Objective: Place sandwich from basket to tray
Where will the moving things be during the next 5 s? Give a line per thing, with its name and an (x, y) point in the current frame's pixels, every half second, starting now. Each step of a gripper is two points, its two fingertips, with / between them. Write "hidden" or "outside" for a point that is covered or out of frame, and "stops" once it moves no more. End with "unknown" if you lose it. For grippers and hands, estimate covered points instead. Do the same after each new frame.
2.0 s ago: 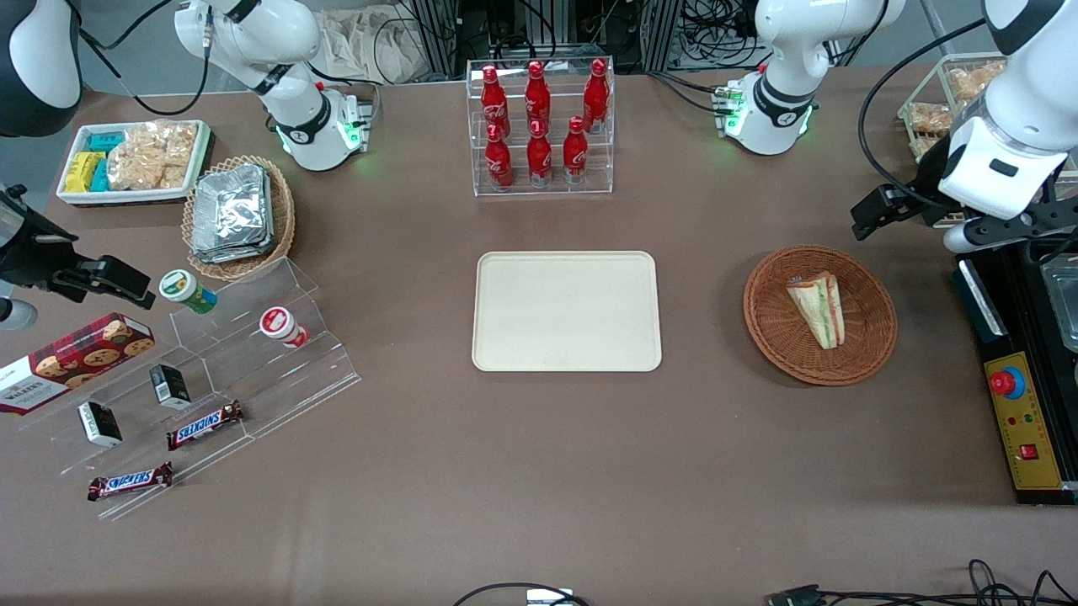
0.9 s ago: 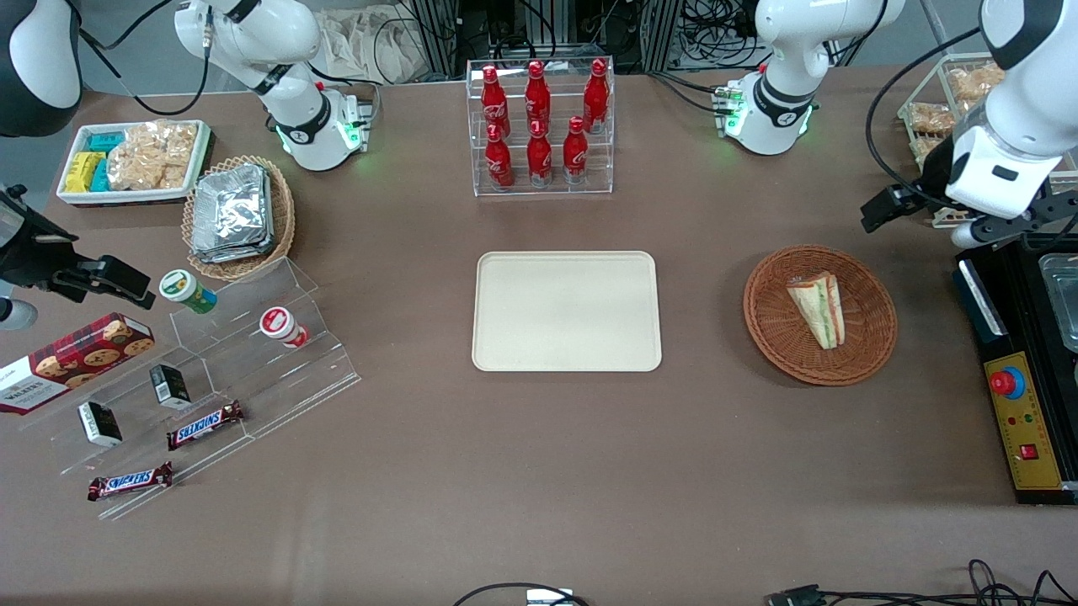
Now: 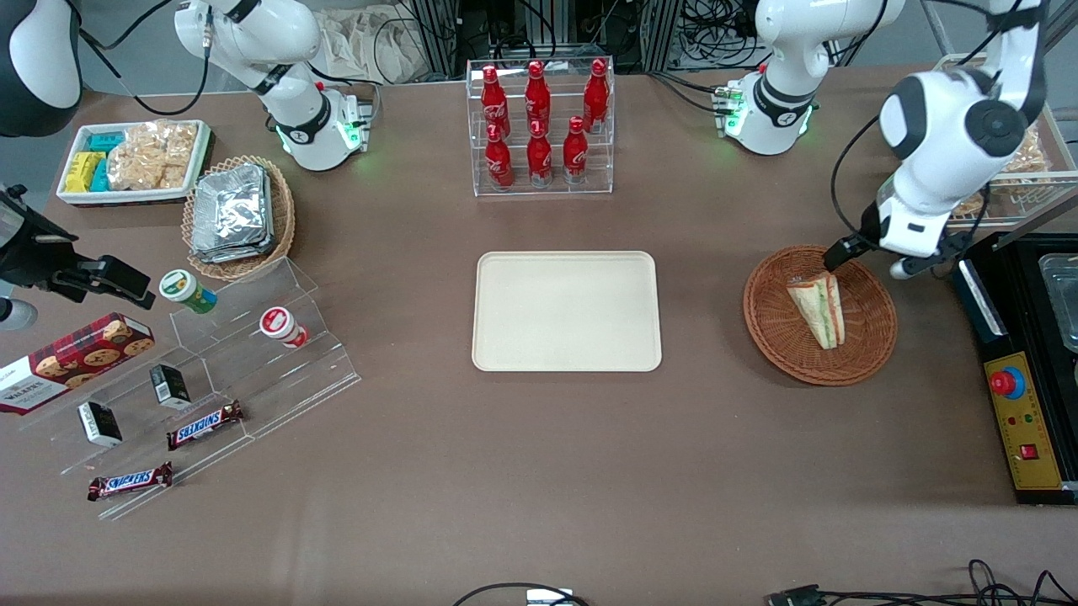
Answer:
wrapped triangular sandwich: (819, 308) (819, 308) (820, 308) (823, 308) (834, 300) (874, 269) (914, 238) (831, 240) (702, 266) (632, 294) (618, 308)
gripper: (830, 267)/(869, 247) (809, 294)/(844, 275) (804, 299)/(839, 281) (812, 296)/(826, 289) (818, 295)/(826, 291) (867, 253)/(876, 249) (931, 196)/(944, 191) (848, 217)/(861, 213) (665, 232)/(677, 227) (612, 264)/(624, 261) (610, 286)/(620, 284)

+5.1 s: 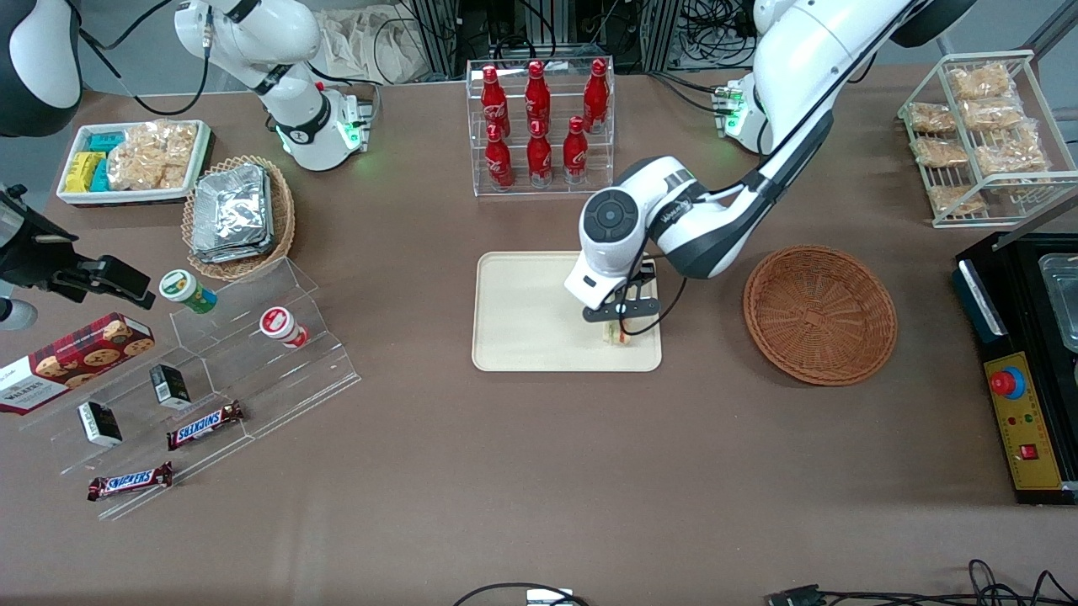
gripper: (614, 290)/(623, 288) (620, 304)/(629, 303) (612, 305)/(636, 301) (611, 305)/(657, 294) (672, 284)/(729, 270) (778, 265)/(844, 256) (877, 261)/(945, 254) (911, 256)/(979, 248) (915, 256)/(983, 248) (914, 257)/(981, 245) (921, 252)/(989, 239)

